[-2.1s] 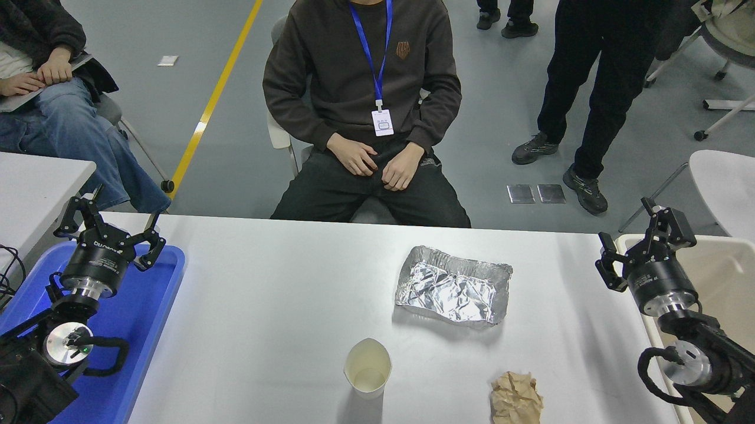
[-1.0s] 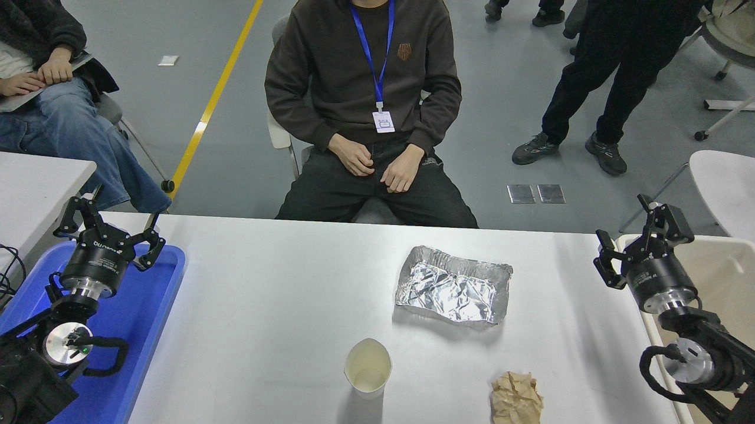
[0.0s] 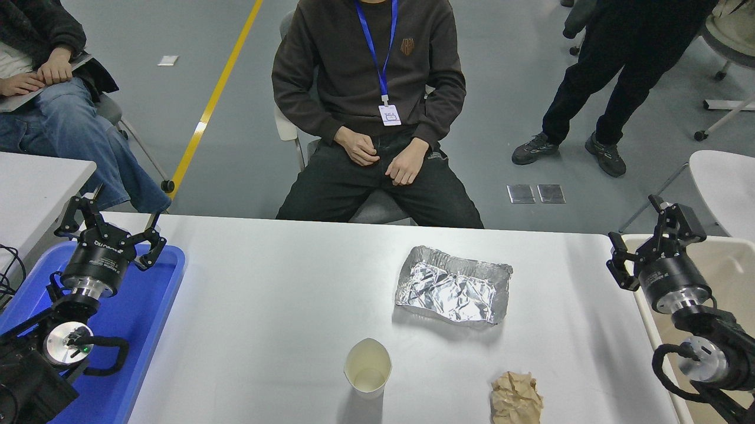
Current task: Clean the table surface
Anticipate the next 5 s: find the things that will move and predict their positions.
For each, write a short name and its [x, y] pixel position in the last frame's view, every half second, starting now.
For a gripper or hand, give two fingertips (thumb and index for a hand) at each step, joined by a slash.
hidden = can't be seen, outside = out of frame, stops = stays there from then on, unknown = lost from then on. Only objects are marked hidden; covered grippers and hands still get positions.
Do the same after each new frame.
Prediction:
left hand of person with lanyard: [375, 148]/[377, 159] [375, 149]/[376, 159] [372, 154]/[373, 165] [375, 151]/[375, 161] [371, 153]/[369, 164] [377, 39]/[382, 49] [371, 12]/[373, 6] [369, 13]/[369, 2] stops
robot's right gripper: [655, 194]/[616, 227] [651, 188]/[615, 224] [597, 183]/[574, 223] [502, 233]/[511, 264] [435, 277]/[461, 290] [396, 328]/[430, 324] [377, 349]/[419, 342] [359, 354]/[403, 348] [356, 362]/[402, 360] [355, 370]/[392, 366] [376, 368]/[376, 368]

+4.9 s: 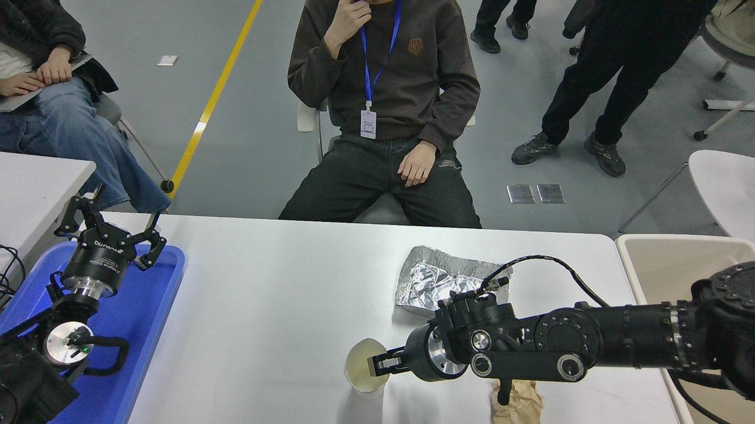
white paper cup: [367, 369] [373, 362] [389, 326] [416, 272] [446, 246] [517, 228] [603, 234] [674, 246] [722, 260] [745, 282] [752, 304]
left hand of person with lanyard: [369, 13]/[367, 2] [368, 13]/[366, 2] [368, 12]/[362, 2] [367, 11]/[353, 0] [367, 11]/[352, 0] [368, 11]/[353, 0] [372, 12]/[360, 0] [372, 13]/[361, 0] [363, 10]/[346, 0] stops
robot's right gripper: [377, 367]/[377, 367] [379, 361]/[379, 361] [391, 316]/[391, 316] [421, 266]/[421, 266] [453, 241]/[453, 241] [523, 224]/[523, 224] [613, 235]/[613, 235] [688, 247]/[688, 247] [744, 263]/[744, 263] outside outside

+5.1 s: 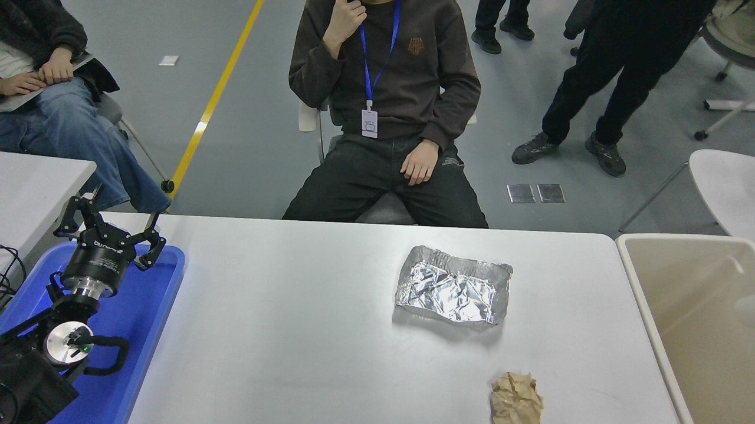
white paper cup: [753, 307] [750, 311] [746, 307] [719, 347] hidden hidden hidden hidden hidden hidden hidden
left hand of person with lanyard: [361, 8]/[344, 0] [362, 8]/[353, 0] [351, 1]/[368, 0] [351, 1]/[370, 0] [353, 1]/[372, 0] [355, 1]/[374, 0] [350, 0]/[372, 0] [346, 0]/[372, 0] [347, 0]/[375, 0] stops
robot's right gripper: outside outside outside outside outside outside outside outside [740, 188]/[693, 222] [680, 201]/[630, 226] [669, 202]/[618, 225]

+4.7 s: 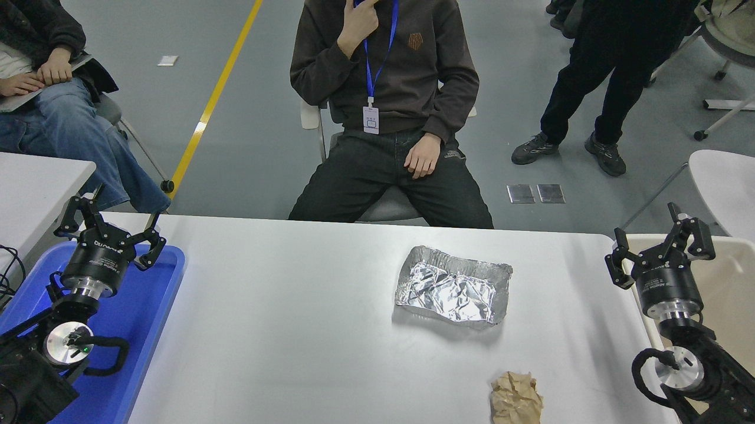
left hand of person with lanyard: [350, 0]/[377, 0] [354, 0]/[380, 0] [356, 1]/[376, 0] [357, 1]/[375, 0] [356, 0]/[374, 2] [355, 0]/[370, 4] [355, 0]/[370, 4] [355, 0]/[369, 3] stops
right hand of person with lanyard: [406, 164]/[409, 172] [406, 164]/[409, 172] [404, 164]/[408, 172] [402, 163]/[405, 171] [401, 160]/[404, 167] [403, 156]/[406, 165] [400, 156]/[403, 165] [392, 162]/[395, 171] [384, 171]/[386, 179] [386, 170]/[388, 178] [389, 164]/[392, 172]
robot's right gripper: [674, 202]/[623, 225] [659, 205]/[611, 228] [637, 197]/[599, 228] [597, 186]/[571, 223] [533, 222]/[535, 260] [485, 261]/[510, 292] [464, 275]/[501, 294] [481, 281]/[520, 299] [476, 285]/[511, 302] [491, 299]/[491, 299] [492, 300]/[492, 300]

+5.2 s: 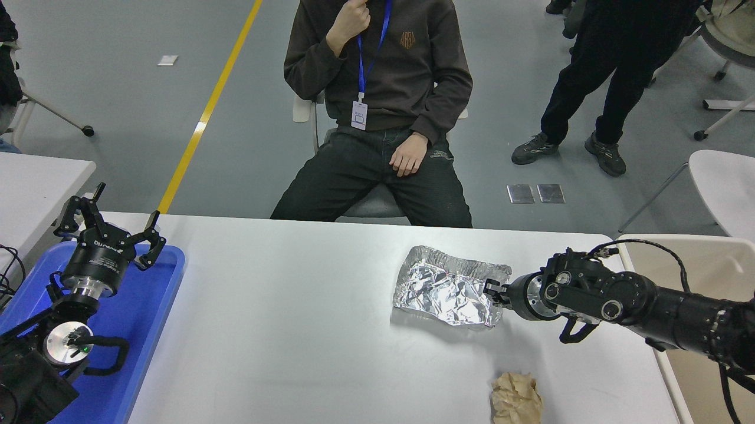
aluminum foil tray: [451, 289] [453, 278] [459, 260] [468, 231] [483, 212] [569, 190] [660, 194] [721, 211] [739, 209] [747, 244] [745, 297]
left hand of person with lanyard: [352, 1]/[367, 0] [343, 0]/[360, 0] [341, 0]/[357, 0] [338, 0]/[354, 0] [335, 0]/[352, 0] [335, 0]/[352, 0] [336, 0]/[354, 0] [335, 0]/[352, 0] [336, 0]/[353, 0] [339, 0]/[356, 1] [346, 0]/[363, 3]
robot's right gripper: [491, 301]/[491, 301] [495, 293]/[495, 293] [503, 270]/[503, 270] [519, 237]/[519, 237] [535, 220]/[535, 220] [622, 207]/[622, 207] [717, 221]/[717, 221] outside outside outside outside

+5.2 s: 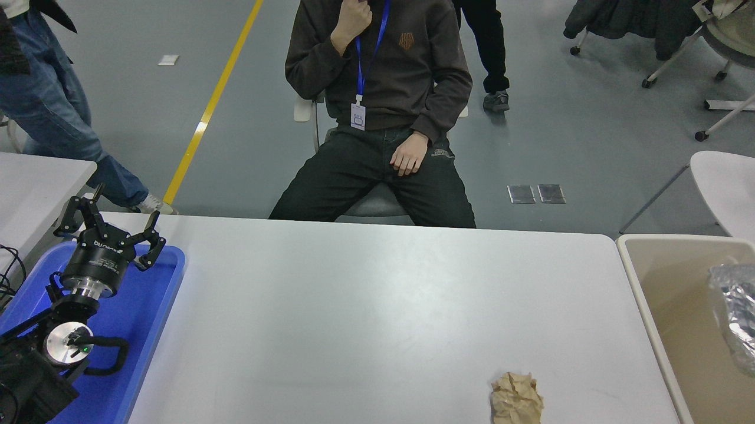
robot's right gripper: outside outside outside outside outside outside outside/[711, 293] [697, 227]/[652, 256] [672, 210]/[626, 237] [655, 206]/[616, 239] [640, 197]/[614, 242]

